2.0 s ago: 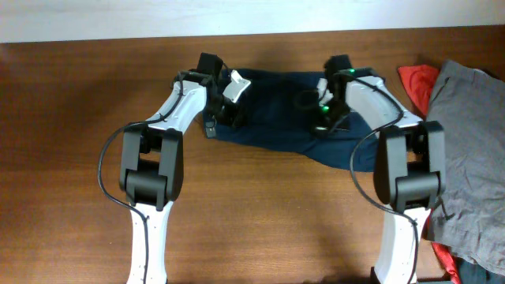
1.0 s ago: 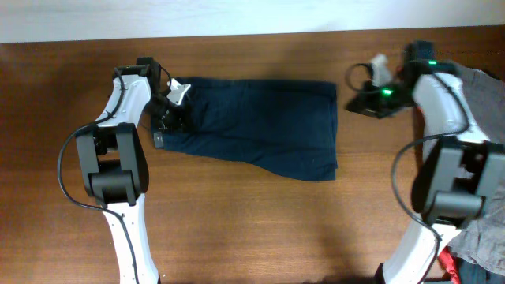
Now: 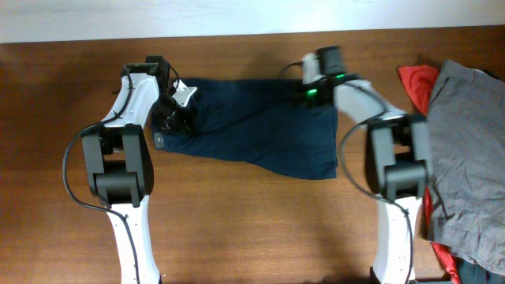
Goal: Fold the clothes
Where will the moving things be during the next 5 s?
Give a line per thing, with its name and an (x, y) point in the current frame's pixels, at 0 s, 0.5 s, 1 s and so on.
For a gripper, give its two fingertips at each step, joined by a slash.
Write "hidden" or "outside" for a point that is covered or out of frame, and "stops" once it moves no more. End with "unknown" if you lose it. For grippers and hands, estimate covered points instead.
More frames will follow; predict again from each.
navy blue shorts: (254, 123) (250, 126) (249, 127) (249, 127) (250, 127) (251, 126) (219, 143) (232, 143) (274, 155) (224, 125) (256, 129)
robot's left gripper: (196, 133)/(196, 133) (190, 136)/(190, 136) (127, 99)/(150, 97) (152, 125)/(171, 117) (166, 120)/(183, 113) (186, 116)/(186, 116) (148, 117)/(149, 117) (180, 100)/(181, 100) (222, 102)/(223, 103) (177, 79)/(178, 80) (218, 113)/(220, 113)
robot's right gripper: (301, 98)/(301, 98) (363, 114)/(363, 114) (349, 81)/(352, 81) (299, 114)/(299, 114) (275, 136)/(275, 136) (276, 137)/(276, 137) (303, 123)/(304, 123) (328, 111)/(328, 111) (345, 116)/(346, 116) (383, 116)/(383, 116) (383, 117)/(383, 117)

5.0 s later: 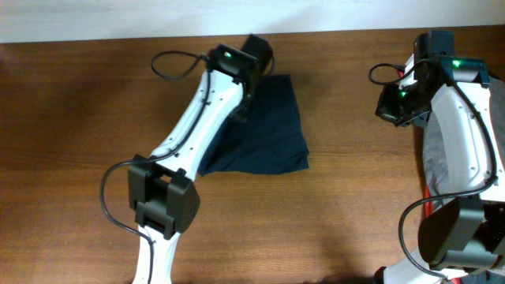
navy blue shorts: (256, 129) (247, 127) (211, 106) (241, 103) (239, 106) (230, 106) (233, 94) (253, 101) (262, 104) stops
robot's left gripper: (218, 113)/(220, 113) (175, 100)/(176, 100) (157, 65)/(159, 66) (210, 94)/(211, 94) (187, 87)/(188, 87) (177, 86)/(178, 86) (197, 65)/(198, 65) (240, 67)/(241, 66) stops
robot's right gripper: (383, 117)/(383, 117) (383, 117)/(383, 117) (383, 118)/(383, 118) (382, 119)/(382, 119) (309, 91)/(309, 91) (267, 124)/(267, 124) (264, 131)/(264, 131) (263, 134)/(263, 134) (282, 140)/(283, 140) (329, 96)/(329, 96) (312, 80)/(312, 80)

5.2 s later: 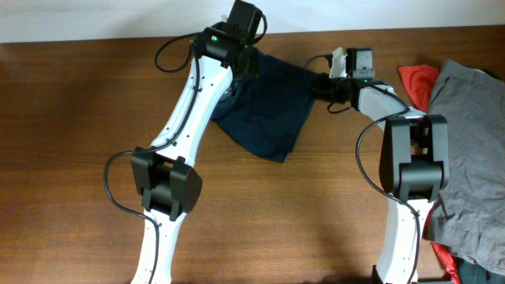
navy blue shorts: (264, 103) (266, 105) (274, 105) (275, 104) (270, 104) (272, 106) (271, 107) (266, 113) (259, 127) (255, 136) (255, 136)
robot's left gripper: (238, 69)/(240, 69) (248, 67)/(249, 67) (286, 90)/(289, 89) (278, 89)/(300, 89) (217, 68)/(235, 66) (298, 104)/(314, 108) (200, 61)/(229, 63) (223, 98)/(237, 97) (220, 126)/(222, 126) (170, 96)/(203, 99) (175, 108)/(205, 113)
robot's right gripper: (310, 88)/(310, 88) (311, 96)/(311, 96) (311, 98)/(312, 98) (312, 100)/(312, 100) (347, 103)/(347, 103) (343, 99)/(343, 100) (304, 103)/(307, 104) (272, 113)/(274, 113) (296, 146)/(296, 146) (303, 124)/(304, 123) (312, 117)/(313, 116)

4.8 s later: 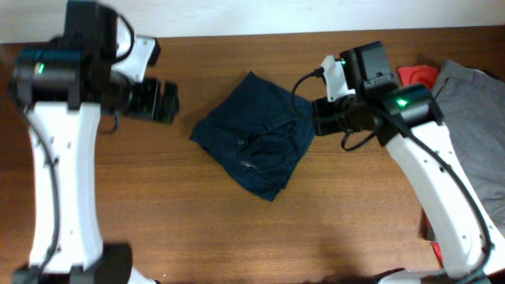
navy blue shorts: (255, 136) (255, 136) (257, 139) (298, 135) (303, 133) (305, 133) (285, 135) (236, 141) (151, 138) (105, 139) (97, 139)
robot's left gripper: (132, 102)/(177, 107) (231, 139)/(231, 139) (242, 169)/(242, 169) (239, 167)/(239, 167) (226, 96)/(258, 107) (236, 87)/(262, 99) (255, 116)/(268, 120) (199, 134)/(201, 134) (99, 145)/(102, 144) (37, 168)/(64, 153) (14, 122)/(20, 119)
robot's right gripper: (313, 116)/(314, 116) (299, 116)/(299, 116) (272, 123)/(272, 123) (311, 132)/(311, 132) (324, 115)/(329, 115) (321, 129)/(333, 129) (320, 129)/(334, 130) (321, 131)/(334, 132) stops

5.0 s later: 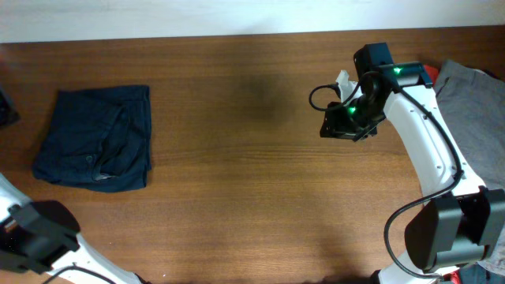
robot's left gripper: (14, 122)/(20, 119) (107, 141)/(107, 141) (118, 111)/(127, 110) (74, 111)/(137, 125) (74, 140)/(138, 153) (80, 160)/(141, 173) (80, 161)/(141, 173) (80, 161)/(141, 173) (80, 161)/(141, 173) (80, 161)/(141, 173) (66, 123)/(132, 136)
robot's right gripper: (321, 134)/(334, 135) (320, 133)/(333, 134) (322, 120)/(335, 121) (361, 131)/(411, 116) (373, 148)/(427, 130) (382, 141)/(440, 126) (360, 185)/(406, 178) (345, 193)/(385, 188) stops

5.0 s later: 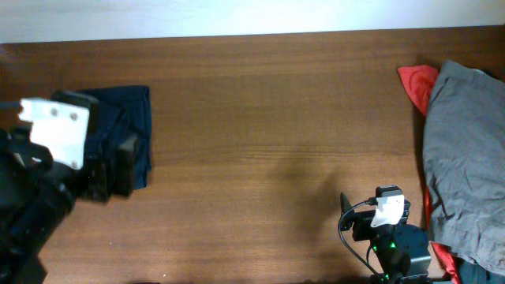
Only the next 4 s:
robot's left gripper: (66, 123)/(132, 136) (105, 115)/(162, 132) (131, 157)/(180, 172) (140, 169)/(186, 182) (147, 175)/(190, 187) stops

